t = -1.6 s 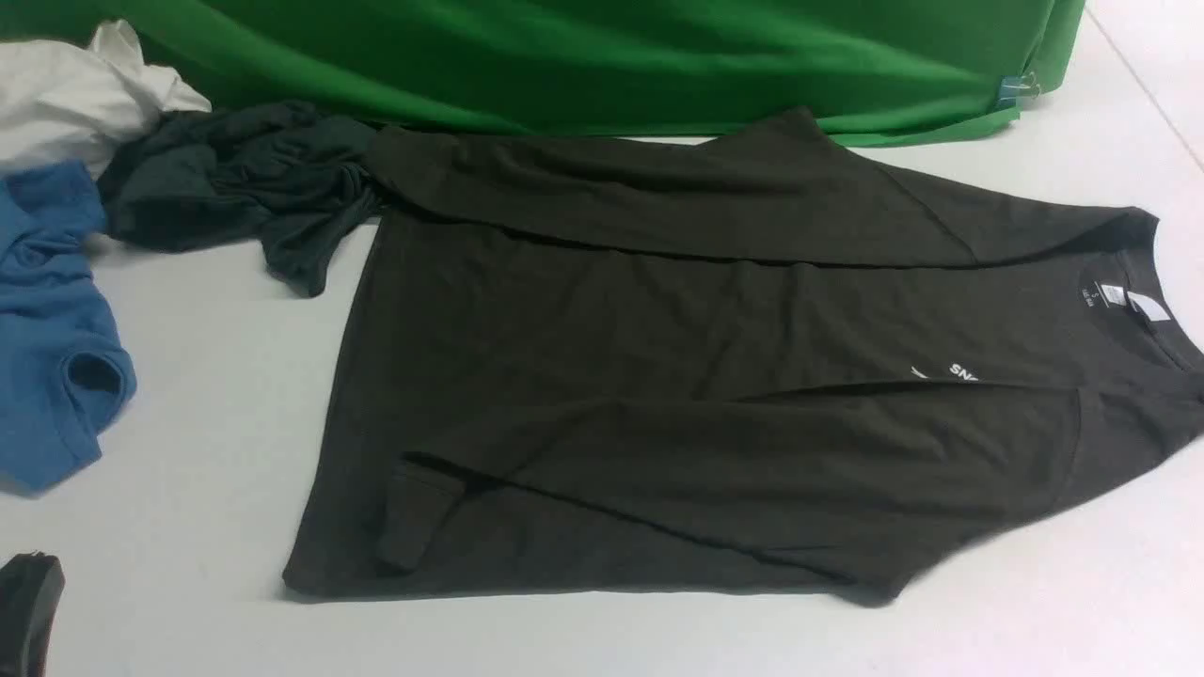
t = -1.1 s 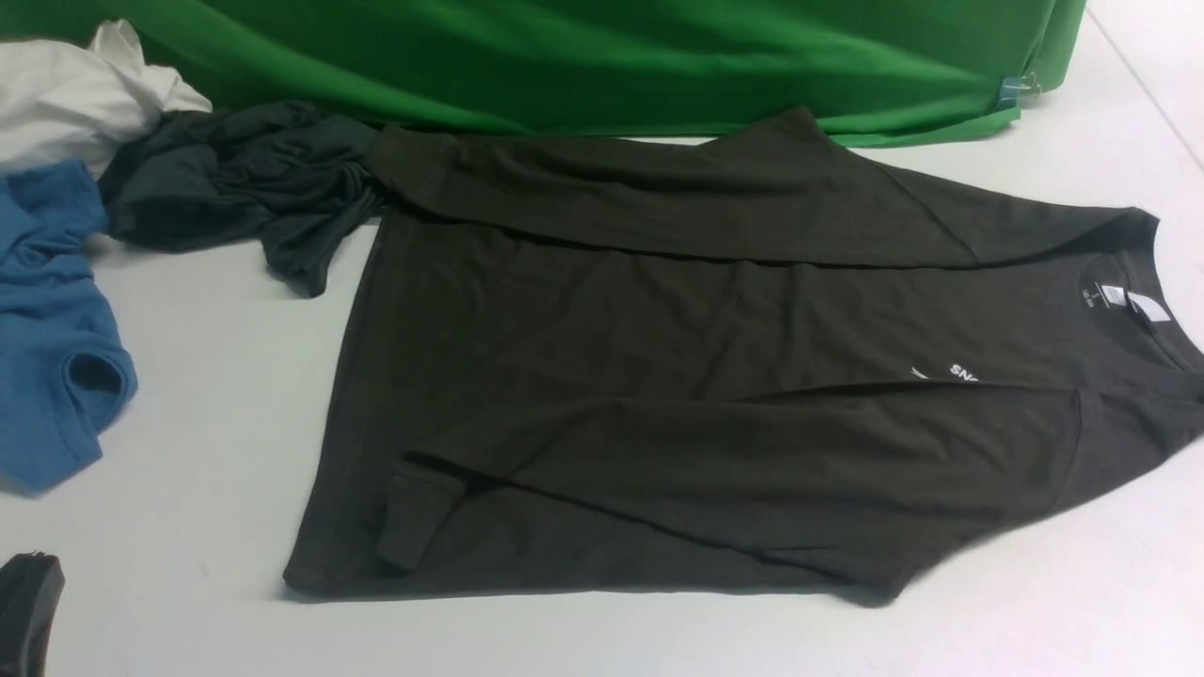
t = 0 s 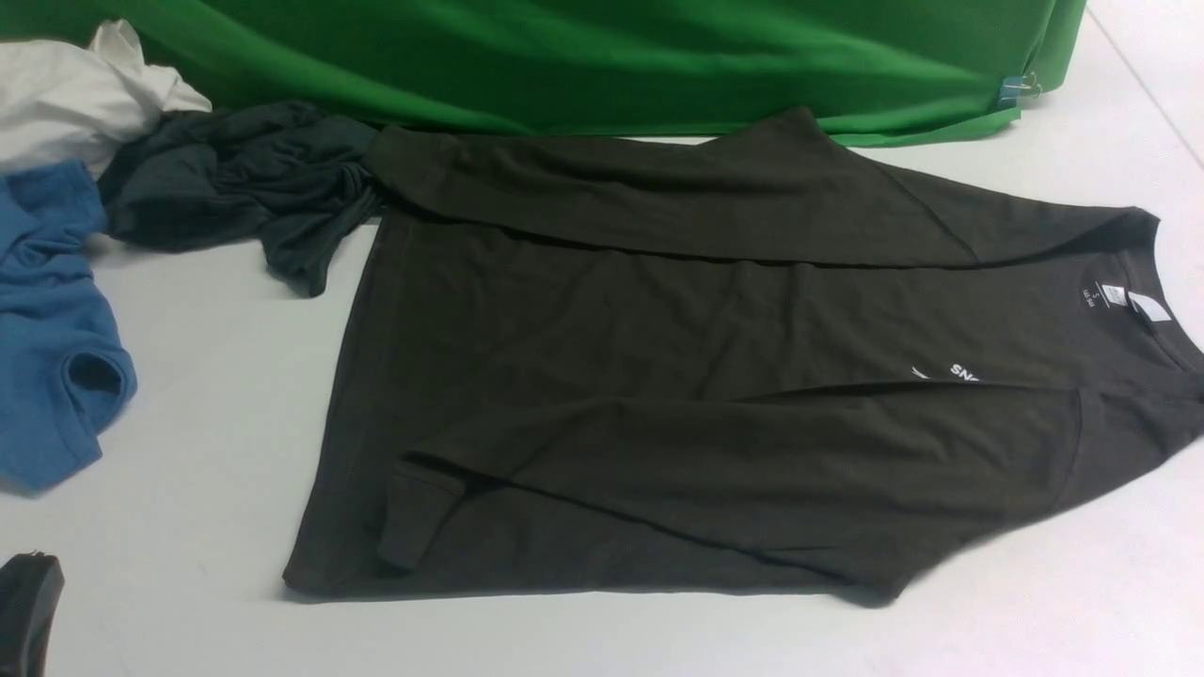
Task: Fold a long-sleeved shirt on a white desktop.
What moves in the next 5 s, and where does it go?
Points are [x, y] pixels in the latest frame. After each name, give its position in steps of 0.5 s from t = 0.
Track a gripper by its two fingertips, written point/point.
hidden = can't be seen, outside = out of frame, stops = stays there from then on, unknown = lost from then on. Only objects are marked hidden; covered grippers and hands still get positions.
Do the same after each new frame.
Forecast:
robot's left gripper: [28, 576]/[37, 577] outside outside outside [155, 300]/[162, 298] [377, 500]/[434, 491] [372, 497]/[459, 512] [393, 381]/[399, 383] [401, 319]/[409, 329] [372, 182]/[453, 246] [296, 176]/[381, 143]
robot's right gripper: outside outside outside outside [1112, 168]/[1158, 166] [1011, 230]/[1053, 220] [1012, 236]/[1055, 226] [1013, 237]/[1055, 227] [1013, 238]/[1055, 227] [1011, 225]/[1053, 214] [1003, 167]/[1045, 157]

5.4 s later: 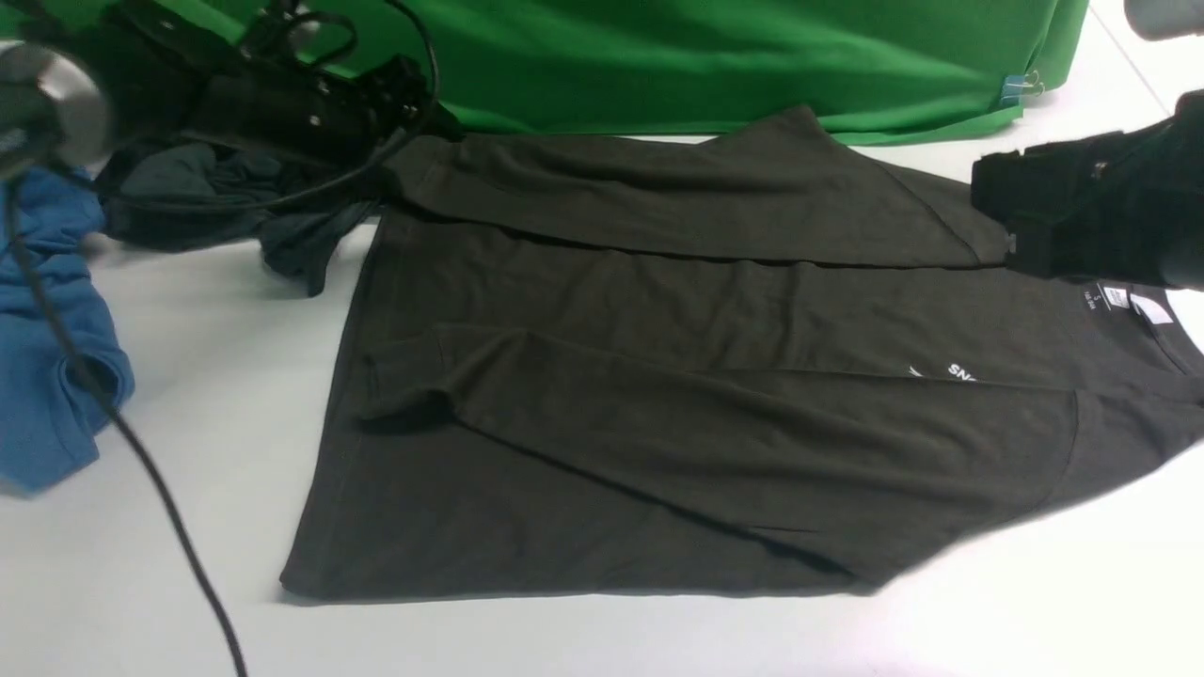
robot's left gripper: [402, 181]/[459, 132] [401, 198]/[454, 151] [408, 206]/[446, 163] [401, 164]/[436, 127] [409, 193]/[443, 160] [424, 169]/[427, 166] [422, 152]/[427, 151] [422, 255]/[428, 254] [357, 297]/[419, 300] [230, 426]/[347, 433] [282, 615]/[391, 601]
robot's right gripper: [983, 180]/[1025, 170] [981, 135]/[1023, 126] [981, 121]/[1023, 111] [981, 121]/[1023, 111] [981, 121]/[1023, 111] [981, 120]/[1023, 111] [981, 122]/[1023, 112] [983, 175]/[1025, 165] [985, 200]/[1027, 189] [987, 216]/[1029, 204] [987, 216]/[1029, 204]

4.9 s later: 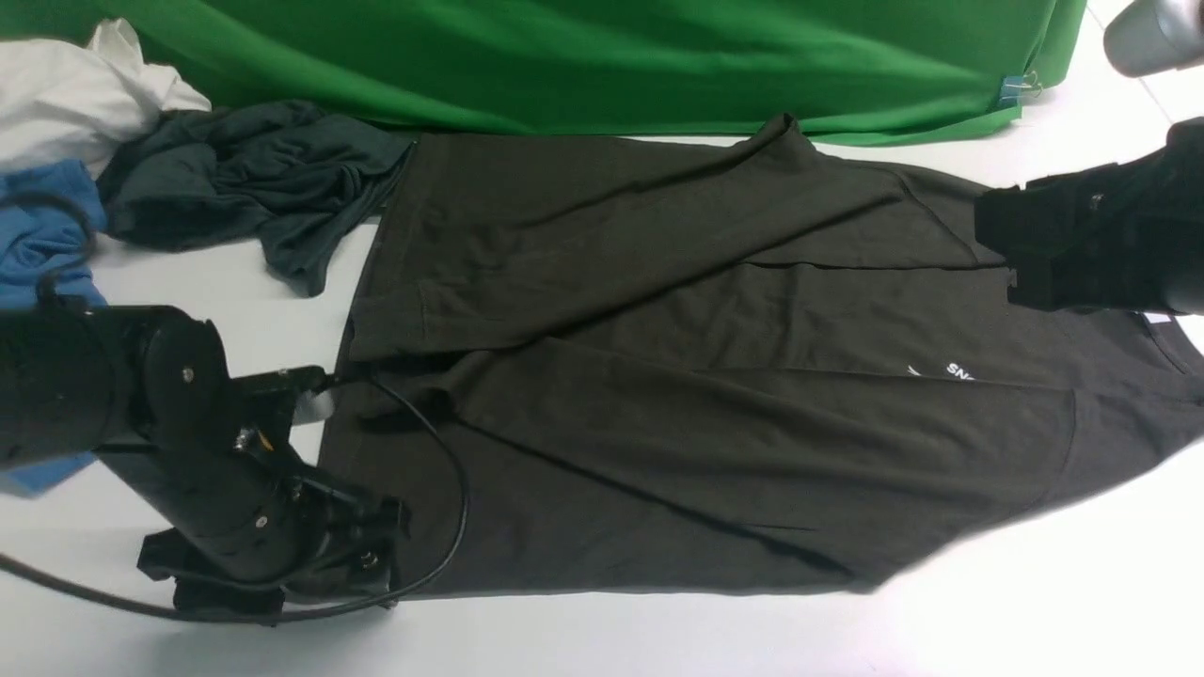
black long-sleeved shirt: [715, 367] [715, 367] [724, 375] [734, 383] [743, 391] [743, 441] [751, 421] [754, 368] [752, 349] stops
robot's left gripper: [280, 615]/[390, 601] [309, 589]/[367, 585] [326, 569]/[333, 569] [327, 554]/[334, 554] [273, 553]/[280, 553] [209, 644]/[217, 644] [242, 363]/[250, 363] [400, 184]/[412, 184] [312, 114]/[403, 130] [220, 353]/[313, 320] [336, 378]/[390, 316]
robot's right gripper: [987, 216]/[1029, 204] [1004, 323]/[1044, 304] [901, 564]/[945, 499] [865, 570]/[870, 563] [926, 571]/[931, 565] outside [964, 415]/[969, 410] [834, 250]/[844, 243] [887, 139]/[953, 116] [1045, 161]/[1136, 158] [1001, 205]/[1088, 195]

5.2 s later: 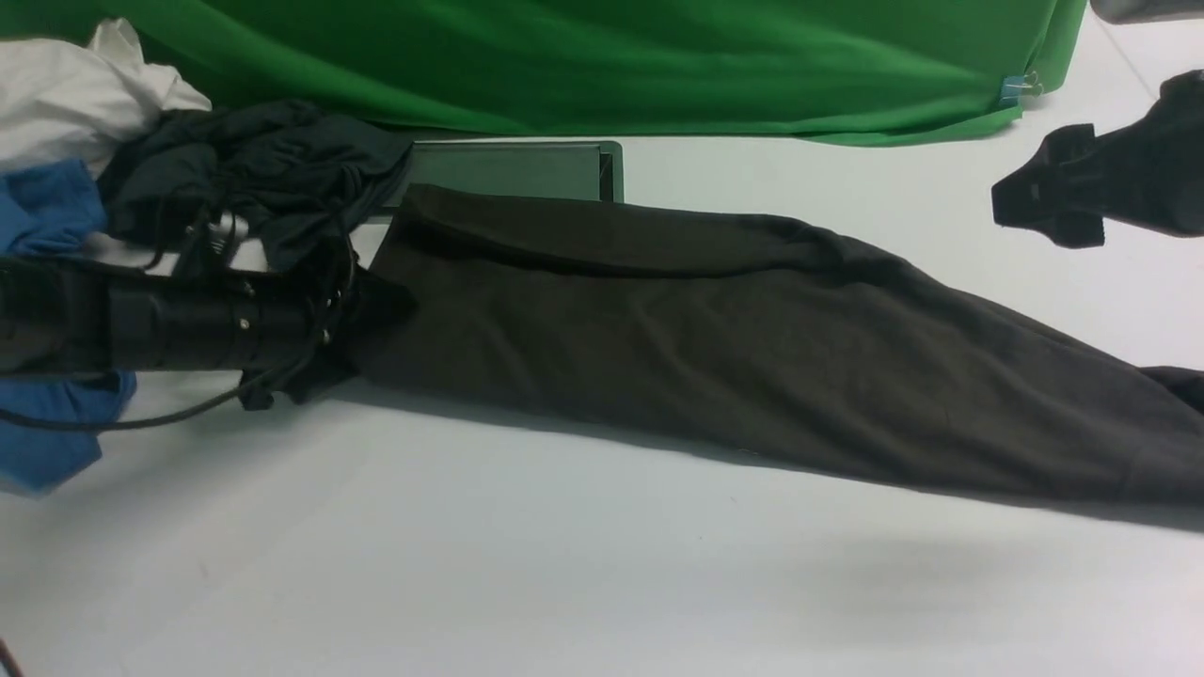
black long-sleeved shirt: [752, 348] [712, 373] [609, 392] [732, 342] [915, 387] [920, 387] [922, 387] [829, 375] [703, 358] [613, 359] [587, 364]
robot's left gripper: [375, 368]/[410, 316] [326, 438]/[340, 424] [187, 389]/[205, 374] [698, 39]/[719, 28] [1066, 390]/[1112, 397] [804, 180]/[905, 221] [688, 382]/[776, 375] [702, 395]/[756, 392] [552, 320]/[565, 321] [402, 342]/[415, 344] [335, 336]/[418, 342]
robot's right gripper: [1001, 205]/[1088, 194] [1035, 152]/[1125, 148] [983, 135]/[1072, 124] [999, 115]/[1091, 101] [1117, 73]/outside [1103, 61]/outside [1004, 398]/[1010, 397] [1030, 500]/[1042, 503] [1031, 444]/[1053, 446] [1034, 423]/[1061, 426] [1029, 419]/[1064, 422]

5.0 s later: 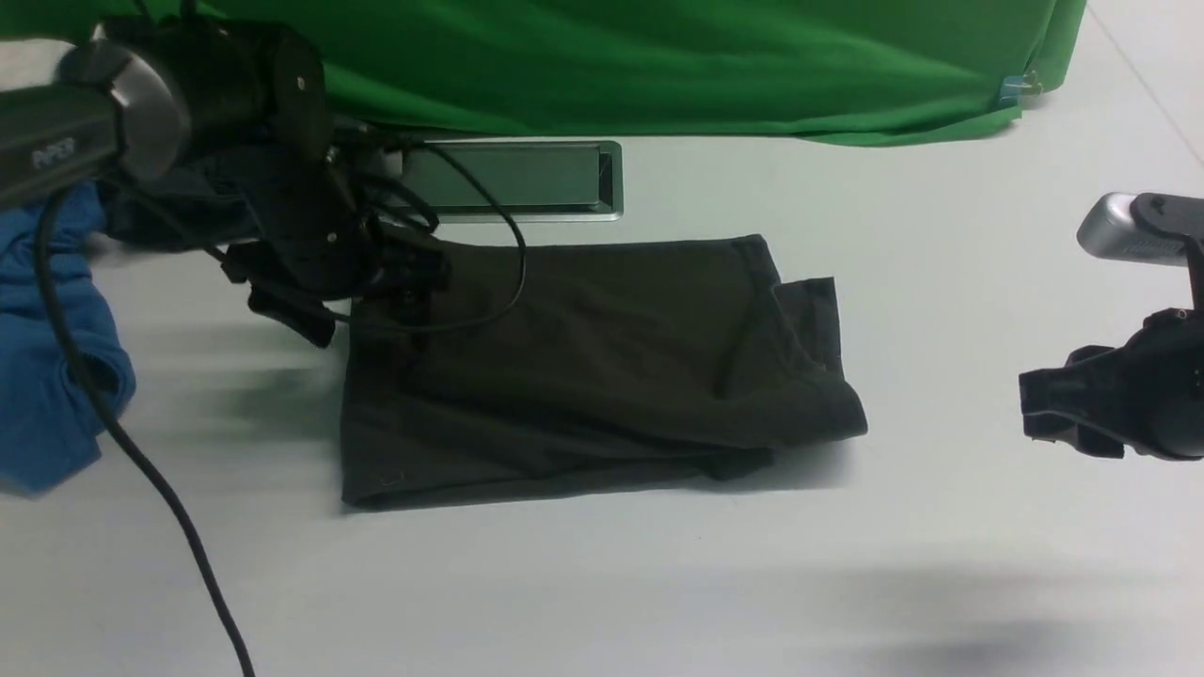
robot's left gripper: [335, 332]/[423, 337] [259, 193]/[373, 199] [23, 337]/[149, 360] [97, 560]/[101, 562] [53, 579]/[57, 582] outside [66, 579]/[70, 580] [79, 578]/[83, 579] stops
robot's right gripper: [1029, 419]/[1064, 422] [1027, 411]/[1063, 408] [1096, 343]/[1113, 344] outside outside outside outside outside outside outside outside

